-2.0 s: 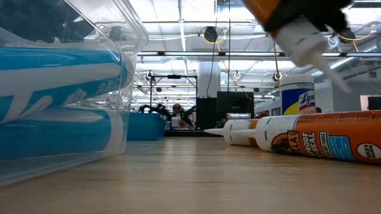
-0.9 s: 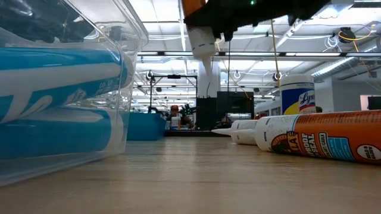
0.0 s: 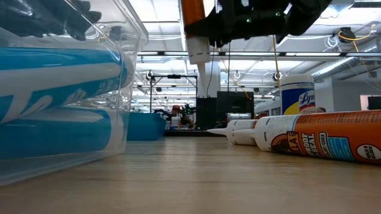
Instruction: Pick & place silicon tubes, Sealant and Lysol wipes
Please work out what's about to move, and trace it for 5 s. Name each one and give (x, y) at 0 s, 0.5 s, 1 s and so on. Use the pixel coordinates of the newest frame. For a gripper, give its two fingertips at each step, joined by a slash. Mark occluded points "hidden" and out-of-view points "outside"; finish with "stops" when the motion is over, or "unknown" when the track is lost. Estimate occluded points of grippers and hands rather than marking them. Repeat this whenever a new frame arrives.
orange sealant tube with white nozzle: (194, 15) (188, 37) (191, 39) (190, 39) (190, 39) (190, 39) (190, 40) (157, 31) (125, 51) (114, 80) (114, 90)
robot's left gripper: (102, 15)/(91, 6) (137, 30)/(138, 25) (181, 17)/(181, 10) (182, 23)/(184, 16) (182, 23)/(184, 12) (199, 24)/(200, 11) (200, 21)/(201, 13) (168, 12)/(171, 8) (138, 51)/(145, 48) (133, 79)/(141, 76) (130, 81)/(138, 79)
robot's right gripper: (186, 29)/(188, 34) (181, 49)/(183, 53) (180, 48)/(183, 52) (180, 49)/(183, 53) (180, 48)/(182, 53) (180, 49)/(182, 53) (180, 50)/(182, 54) stops

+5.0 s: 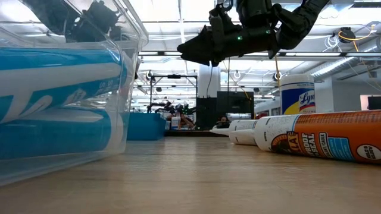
orange sealant tube with white nozzle: (113, 89) (127, 105) (139, 119) stops
orange sealant tube with white nozzle: (279, 132) (279, 132) (279, 132) (279, 132) (279, 132) (275, 133) (268, 133) (259, 132) (251, 126) (239, 109) (227, 92)
robot's left gripper: (130, 81)/(138, 79) (122, 83)/(139, 80) (122, 83)/(138, 80) (154, 66)/(152, 55) (157, 58)/(155, 47) stops
robot's right gripper: (179, 50)/(182, 56) (179, 50)/(182, 56) (180, 52)/(183, 59) (226, 63)/(227, 66) (289, 99)/(288, 105) (321, 132)/(316, 132) (307, 151)/(300, 145) (276, 146)/(273, 141) (263, 147)/(264, 142) (247, 133)/(251, 129) (220, 97)/(226, 94)

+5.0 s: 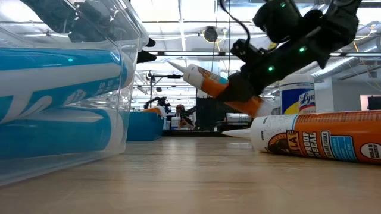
orange sealant tube with white nozzle: (226, 91) (215, 86) (210, 64) (210, 59) (210, 59) (210, 58) (210, 58) (209, 51) (209, 47) (207, 43) (196, 40)
robot's left gripper: (158, 58)/(156, 44) (158, 58)/(156, 44) (158, 58)/(156, 44) (158, 58)/(156, 44) (158, 58)/(156, 44) (160, 50)/(158, 36) (163, 41)/(160, 26) (165, 37)/(161, 22) (169, 32)/(165, 17) (195, 30)/(192, 16) (209, 28)/(207, 14)
robot's right gripper: (219, 97)/(225, 93) (208, 91)/(213, 91) (202, 64)/(204, 67) (203, 60)/(204, 64) (204, 61)/(205, 63) (204, 60)/(204, 62) (204, 59)/(204, 62) (202, 51)/(202, 54) (202, 49)/(201, 52) (202, 45)/(202, 49) (199, 45)/(198, 49)

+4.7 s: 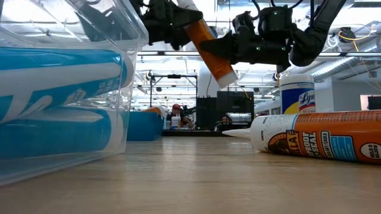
orange sealant tube with white nozzle: (205, 42) (190, 39) (174, 42) (160, 66) (145, 90) (154, 99) (183, 117) hidden hidden hidden hidden
robot's left gripper: (205, 28)/(203, 14) (209, 28)/(208, 20) (174, 27)/(176, 23) (151, 68)/(154, 65) (156, 89)/(161, 88) stops
robot's right gripper: (200, 44)/(199, 48) (198, 46)/(198, 49) (197, 51)/(198, 57) (197, 51)/(199, 57) (197, 54)/(199, 59) (197, 55)/(199, 61) (198, 60)/(199, 64) (206, 99)/(213, 102) (278, 106)/(290, 102) outside outside

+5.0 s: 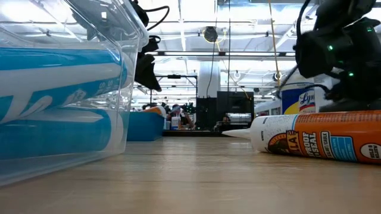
orange sealant tube with white nozzle: hidden hidden hidden (154, 64) (140, 73) (125, 87) (109, 103) (102, 110) stops
orange sealant tube with white nozzle: (336, 137) (336, 137) (336, 137) (336, 137) (336, 137) (336, 137) (336, 137) (336, 137) (336, 137) (333, 136) (321, 134)
robot's left gripper: (155, 89)/(160, 90) (155, 89)/(160, 90) (148, 69)/(154, 68) (139, 36)/(143, 29) (137, 39)/(142, 32) (137, 39)/(142, 33) (136, 41)/(140, 35) (135, 42)/(139, 38) (135, 42)/(139, 37) (139, 53)/(144, 48) (146, 56)/(151, 52)
robot's right gripper: outside (283, 135)/(296, 136) (210, 63)/(216, 71) (153, 74)/(158, 81) (136, 87)/(140, 93) (130, 84)/(137, 92) (130, 89)/(138, 96) (217, 73)/(214, 85) (307, 71)/(298, 88) outside/(376, 129) outside/(364, 159)

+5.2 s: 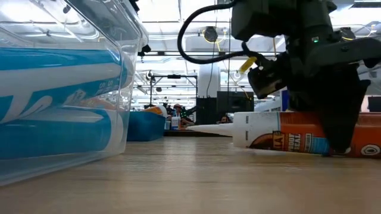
orange sealant tube with white nozzle: (316, 134) (292, 119) (268, 104) (255, 90) (266, 76) (279, 66) (276, 61) (267, 43) (224, 37) (209, 42) (194, 37)
robot's left gripper: (146, 56)/(151, 52) (146, 56)/(151, 53) (147, 53)/(152, 50) (151, 45)/(157, 43) (151, 45)/(157, 43) (151, 45)/(157, 43) (163, 41)/(166, 34) (204, 24)/(203, 13) (208, 22)/(206, 10) (209, 24)/(206, 12) (202, 21)/(200, 12)
robot's right gripper: (370, 182)/(355, 174) (245, 141)/(244, 136) (244, 97)/(245, 99) (244, 94)/(244, 96) (255, 68)/(255, 72) (268, 67)/(269, 70) (268, 61)/(268, 66) (256, 39)/(254, 46) (216, 36)/(215, 41) (200, 40)/(199, 45) (199, 46)/(200, 54)

